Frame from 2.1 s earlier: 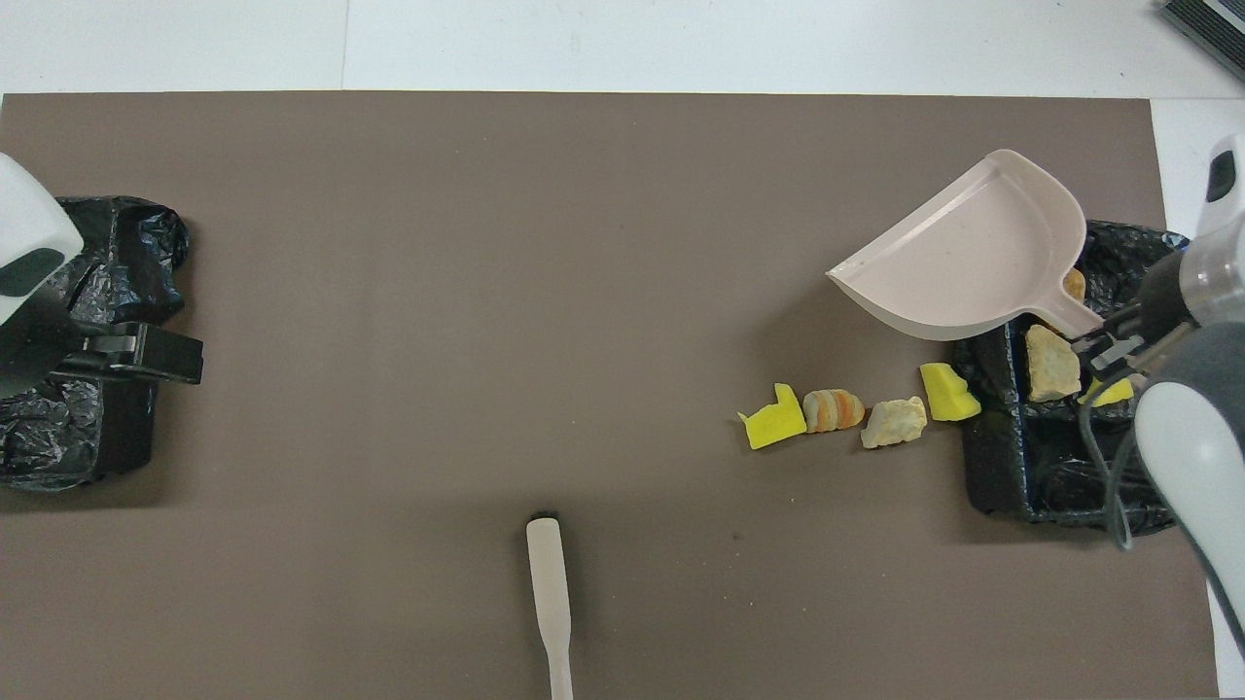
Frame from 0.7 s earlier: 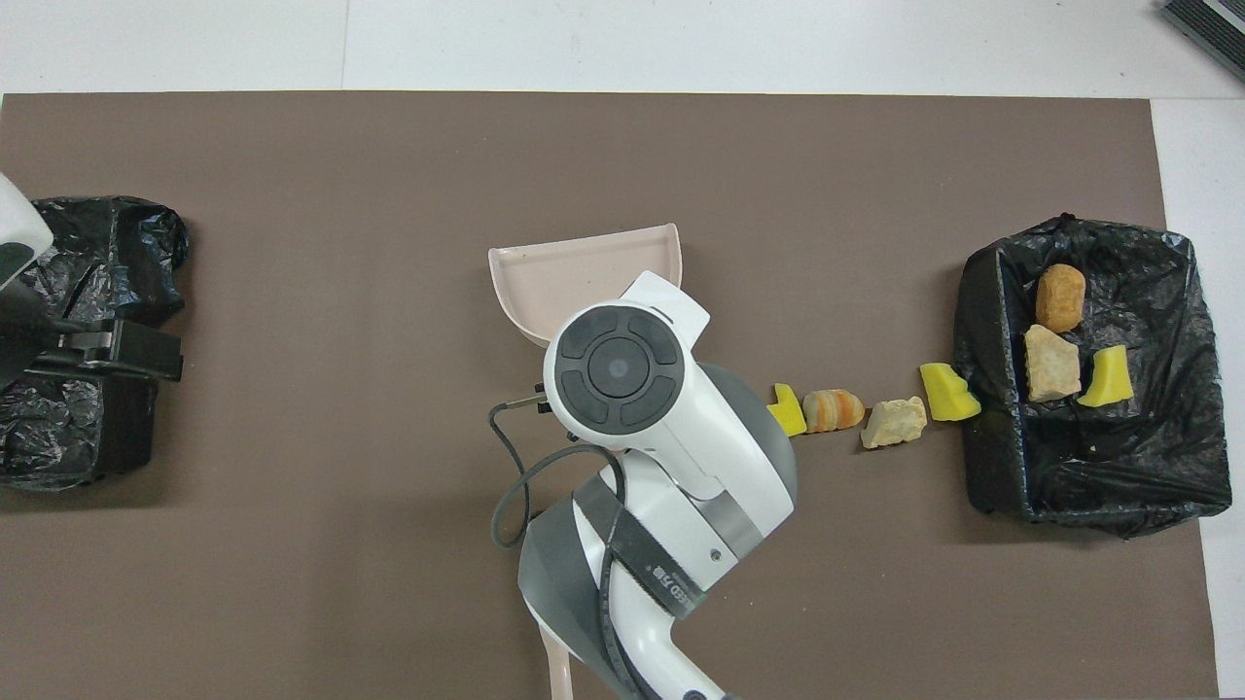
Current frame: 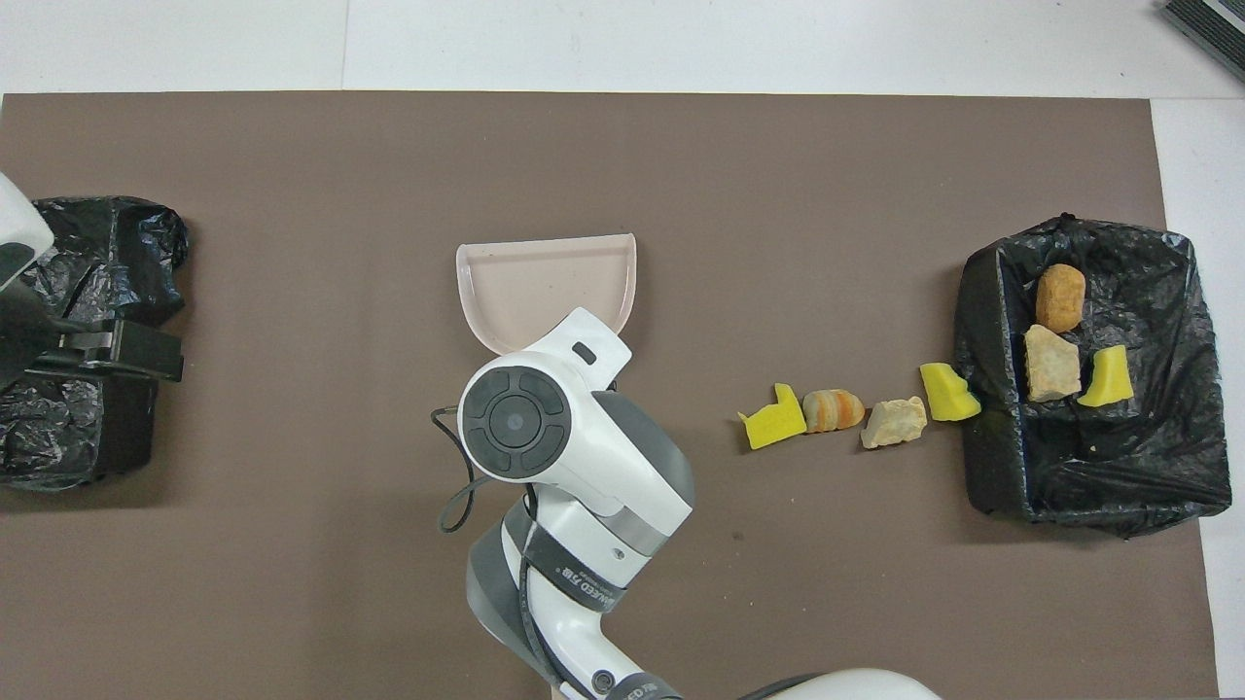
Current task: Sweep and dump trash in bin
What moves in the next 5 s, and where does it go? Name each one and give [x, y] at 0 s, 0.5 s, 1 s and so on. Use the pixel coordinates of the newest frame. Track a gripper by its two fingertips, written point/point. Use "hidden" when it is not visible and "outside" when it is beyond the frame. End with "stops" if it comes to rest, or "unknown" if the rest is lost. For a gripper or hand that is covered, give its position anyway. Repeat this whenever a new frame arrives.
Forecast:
beige hand brush: hidden hidden hidden hidden [552, 614] [552, 614] [552, 614] [573, 610] [652, 582] [734, 544] [922, 427]
robot's left gripper: [170, 366]/[51, 367] [170, 366]/[50, 367] [177, 369]/[59, 369] [223, 369]/[110, 366] [338, 350]/[239, 351] [473, 342]/[389, 348] [560, 364]/[486, 374] [580, 393]/[509, 402] [569, 394]/[523, 400] [559, 394]/[535, 397] [524, 392]/[501, 385]
robot's right gripper: [574, 388]/[526, 390] [578, 419]/[500, 426] [573, 573]/[495, 581] outside outside outside outside outside [703, 693]/[678, 692] [836, 594]/[811, 592] [953, 511]/[928, 512]

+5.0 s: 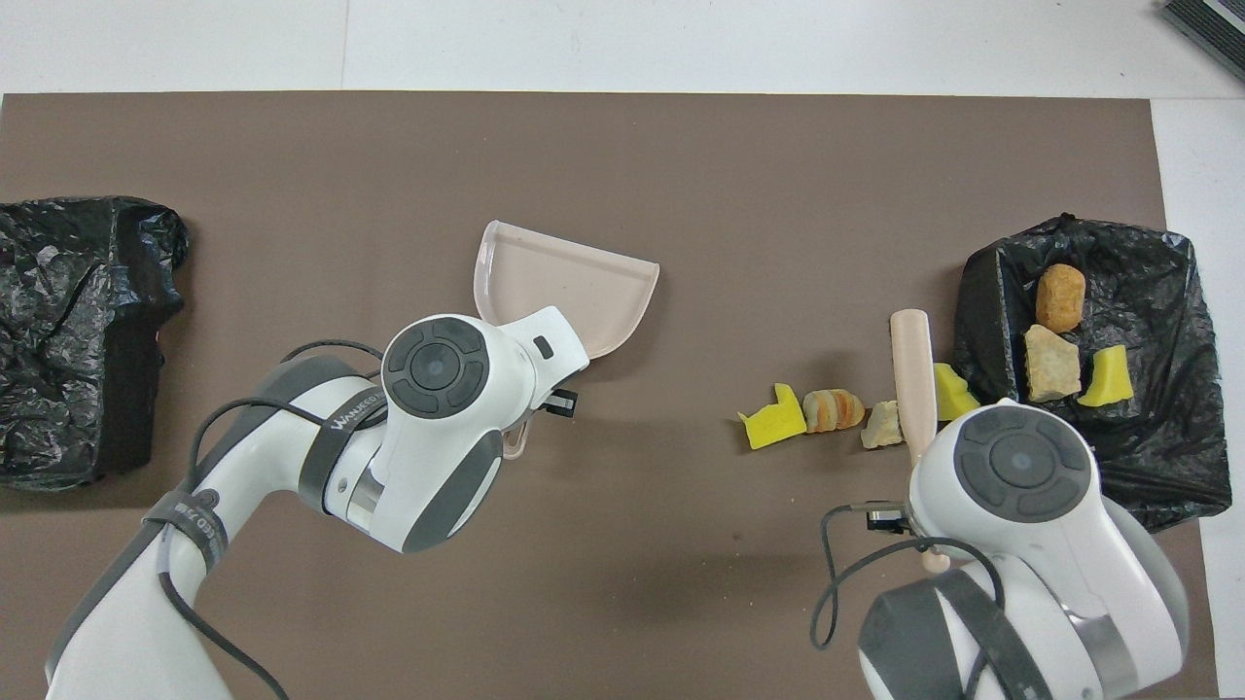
beige dustpan: [556, 307] [529, 330] [489, 344] [485, 361] [483, 377] [481, 390] stops
beige hand brush: [920, 428] [986, 393] [952, 408] [893, 416] [859, 406] [895, 395] [957, 392] [952, 411] [941, 423] [858, 431] [748, 434]
notched yellow sponge piece: [772, 418] [772, 418] [772, 418] [772, 418] [772, 418] [772, 418] [772, 418] [772, 418] [772, 418] [716, 426] [635, 433]
orange-striped bread piece: [833, 410] [833, 410] [833, 410] [833, 410] [833, 410] [833, 410] [833, 410] [833, 410] [833, 410] [771, 414] [686, 420]
pale bread chunk: [895, 422] [895, 422] [895, 422] [895, 422] hidden [895, 422] [895, 422] [895, 422] [900, 422] [825, 422] [766, 422]
yellow sponge piece with green backing: [949, 393] [949, 393] [942, 393] [927, 385] hidden [877, 354] [877, 354] [877, 354] [886, 364] [815, 364] [718, 366]
robot's left gripper: [525, 392]/[502, 385] [451, 393]/[435, 374] [387, 383]/[379, 359] [378, 390]/[374, 365] [378, 401]/[375, 376] stops
robot's right gripper: [952, 512]/[927, 513] [1021, 484]/[995, 487] [988, 494]/[965, 497] [899, 505]/[877, 509] [844, 499]/[822, 503] [943, 476]/[918, 477] [996, 493]/[972, 494] [976, 513]/[953, 515] [945, 518]/[923, 519] [826, 522]/[805, 520] [712, 527]/[691, 525]

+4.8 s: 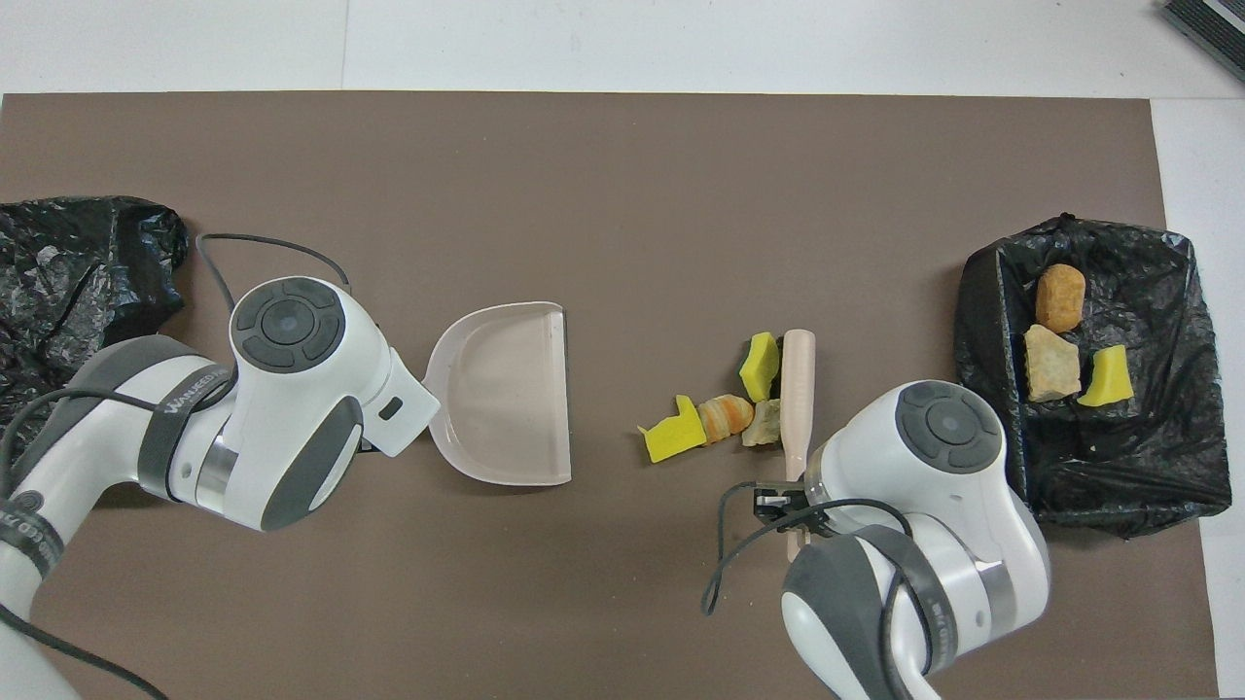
beige dustpan: [480, 397] [477, 395] [477, 395] [467, 391] [465, 391] [465, 391] [464, 391] [464, 390] [438, 388] [361, 381] [230, 367]
beige hand brush: [796, 436] [644, 432] [577, 428] [535, 425] [598, 424] [578, 456] [556, 479] [588, 467] [608, 480] [571, 536] [562, 567]
notched yellow sponge piece: [673, 432] [550, 435] [478, 436] [460, 427] [457, 427] [456, 425] [455, 420] [452, 415] [419, 409] [332, 398] [194, 388]
orange-striped bread piece: [724, 416] [603, 428] [538, 435] hidden [516, 441] [510, 444] [506, 443] [504, 439] [471, 439] [384, 434] [252, 427]
pale bread chunk: [766, 422] hidden hidden [570, 381] [567, 386] [535, 387] [512, 386] [516, 383] [486, 383] [407, 379] [273, 367]
yellow sponge piece with green backing: [761, 364] [624, 371] [560, 366] [481, 357] [467, 356] [467, 356] [467, 354] [467, 351] [441, 347] [366, 335] [228, 321]
robot's left gripper: [377, 409]/[376, 385] [375, 410]/[374, 386] [372, 410]/[371, 386] [365, 411]/[364, 387] [365, 411]/[364, 387] [365, 411]/[364, 387] [365, 410]/[363, 386] [364, 401]/[364, 377] [301, 384]/[305, 360] [181, 354]/[189, 328] outside
robot's right gripper: [753, 525]/[732, 523] [618, 525]/[596, 521] [493, 517]/[471, 511] [536, 514]/[513, 508] [655, 550]/[633, 551] [608, 569]/[587, 573] [559, 569]/[537, 572] [628, 556]/[605, 556] [619, 604]/[595, 606] [567, 668]/[544, 669] [583, 685]/[535, 689]

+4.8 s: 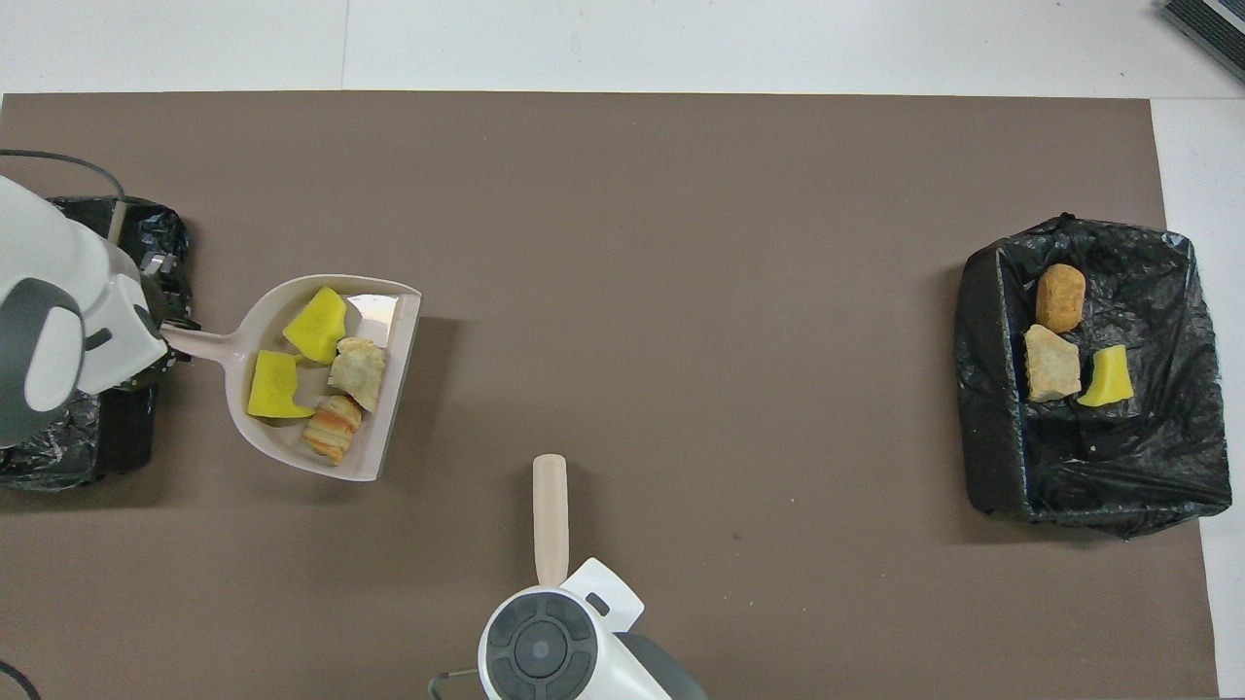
beige dustpan: [313, 371] [46, 358] [15, 348] hidden hidden hidden hidden hidden hidden [19, 262] [67, 254]
beige hand brush: [552, 558] [583, 587] stops
notched yellow sponge piece: [276, 387] [11, 389] hidden hidden hidden hidden hidden hidden hidden hidden hidden
orange-striped bread piece: [333, 428] [75, 424] [12, 409] hidden [49, 297] [49, 297] [49, 297] [49, 297] [49, 297] hidden hidden
pale bread chunk: [358, 371] [87, 356] [19, 344] hidden [16, 369] stops
yellow sponge piece with green backing: [317, 325] [33, 311] hidden hidden hidden hidden hidden hidden hidden hidden hidden
robot's left gripper: [36, 352]/[43, 324] outside outside outside outside outside outside outside outside outside [4, 298]/outside
robot's right gripper: [572, 686]/[544, 688] [608, 675]/[526, 682] [645, 598]/[555, 605] [783, 460]/[692, 483] [961, 369]/[877, 398] [1088, 350]/[998, 368] [1150, 345]/[1054, 347] [1164, 330]/[1062, 323] [1160, 335]/[1058, 322] [1162, 340]/[1058, 324] [1172, 343]/[1067, 324]

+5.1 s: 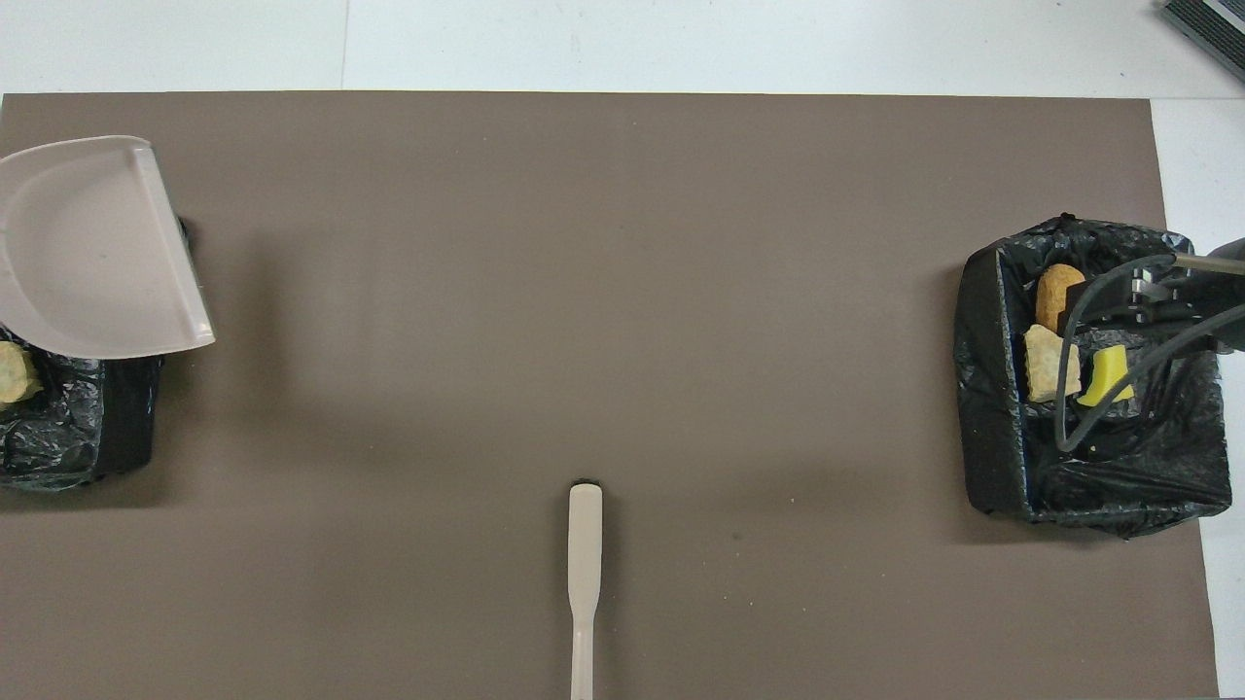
beige dustpan: [74, 253] [251, 235] [426, 234] [534, 235] [558, 237] [584, 252] stops
robot's left gripper: [35, 298]/[21, 270] [258, 311]/[238, 290] [443, 339]/[420, 327] [532, 324]/[507, 322] [566, 323]/[542, 324] [599, 332]/[576, 334] [611, 322]/[554, 326] [511, 274]/[434, 286] [297, 284]/[206, 289] [192, 355]/[81, 362] [166, 357]/[52, 361]

